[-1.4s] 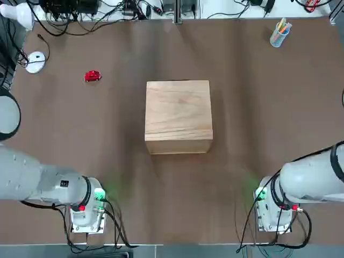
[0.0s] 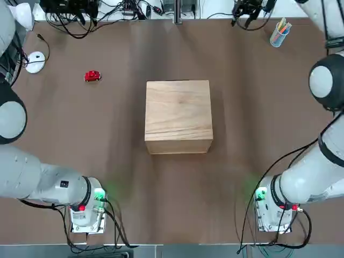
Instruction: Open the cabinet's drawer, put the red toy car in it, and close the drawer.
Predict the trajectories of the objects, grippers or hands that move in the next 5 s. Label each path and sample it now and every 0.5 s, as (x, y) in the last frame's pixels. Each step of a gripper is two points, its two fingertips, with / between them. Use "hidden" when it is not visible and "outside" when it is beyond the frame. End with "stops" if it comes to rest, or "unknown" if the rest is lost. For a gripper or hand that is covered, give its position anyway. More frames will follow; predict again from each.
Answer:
left gripper: (83, 24)/(95, 24) (104, 38)/(113, 38) (126, 52)/(132, 51) (148, 66)/(150, 64) (152, 76)/(154, 74) (154, 81)/(156, 80) stops
right gripper: (233, 25)/(246, 27) (220, 31)/(229, 37) (207, 38)/(212, 46) (194, 45)/(195, 56) (193, 56)/(193, 66) (190, 67)/(192, 75) (188, 73)/(191, 80) (187, 75)/(191, 82) (187, 77)/(190, 84) stops

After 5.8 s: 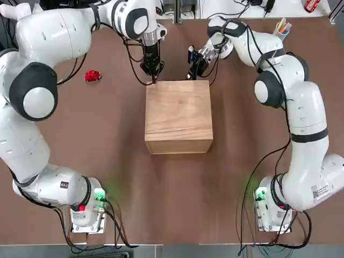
wooden drawer with black handle: (178, 109) (178, 109) (178, 109) (178, 109) (178, 109) (178, 108) (178, 106) (178, 103) (178, 98) (177, 94) (177, 90)
right gripper: (187, 78)/(189, 85) (186, 78)/(188, 84) (186, 79)/(187, 83) (186, 79)/(187, 82) (185, 79)/(187, 82) (185, 78)/(186, 81) (185, 76)/(186, 79) (184, 73)/(185, 75) (184, 68)/(185, 70) (183, 63)/(184, 66) (183, 59)/(184, 62)

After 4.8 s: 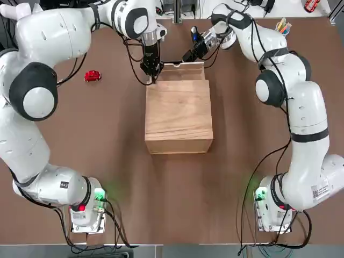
left gripper: (153, 83)/(155, 82) (153, 83)/(155, 82) (153, 83)/(155, 82) (153, 83)/(155, 82) (153, 83)/(155, 82) (148, 78)/(151, 77) (123, 55)/(134, 53) (97, 39)/(115, 34) (86, 51)/(99, 41) (84, 67)/(91, 52) (85, 73)/(92, 59)
right gripper: (183, 60)/(184, 62) (182, 58)/(183, 61) (182, 57)/(183, 60) (182, 55)/(183, 58) (180, 54)/(183, 58) (178, 53)/(184, 58) (186, 47)/(190, 55) (197, 38)/(202, 48) (218, 32)/(225, 38) (239, 24)/(249, 25) outside

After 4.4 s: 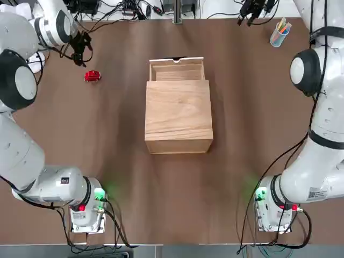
red toy car: (92, 76) (92, 76) (92, 76) (92, 75) (92, 67) (118, 55) (142, 50) (159, 57) (167, 65) (170, 73) (170, 76)
left gripper: (84, 66)/(91, 51) (85, 71)/(92, 58) (86, 77)/(92, 65) (87, 79)/(92, 69) (89, 71)/(93, 61) (114, 60)/(118, 50) (138, 55)/(141, 44) (155, 62)/(158, 52) (164, 70)/(166, 61) (168, 77)/(170, 68) (167, 79)/(170, 71)

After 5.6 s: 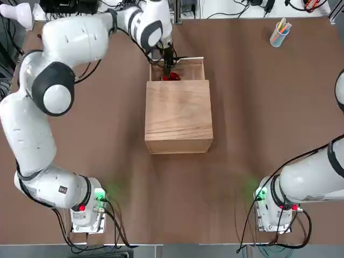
left gripper: (167, 78)/(171, 66) (143, 56)/(151, 39) (113, 41)/(127, 28) (88, 31)/(107, 23) (76, 25)/(95, 21) (63, 20)/(82, 20) (58, 18)/(77, 19) stops
right gripper: outside outside outside outside outside (216, 30)/(231, 35) (209, 36)/(221, 41) (198, 46)/(205, 49) (189, 55)/(192, 57) (189, 57)/(192, 58) (189, 59)/(191, 60)

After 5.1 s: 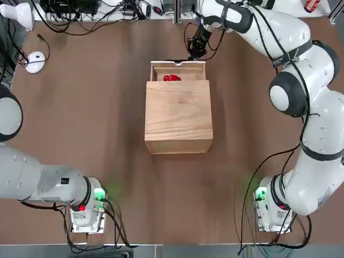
wooden drawer with black handle: (178, 89) (178, 98) (178, 107) stops
right gripper: (189, 59)/(191, 60) (189, 68)/(191, 69) (189, 77)/(191, 78) (202, 64)/(208, 64) (219, 45)/(229, 45) (235, 25)/(250, 26) outside outside outside outside outside

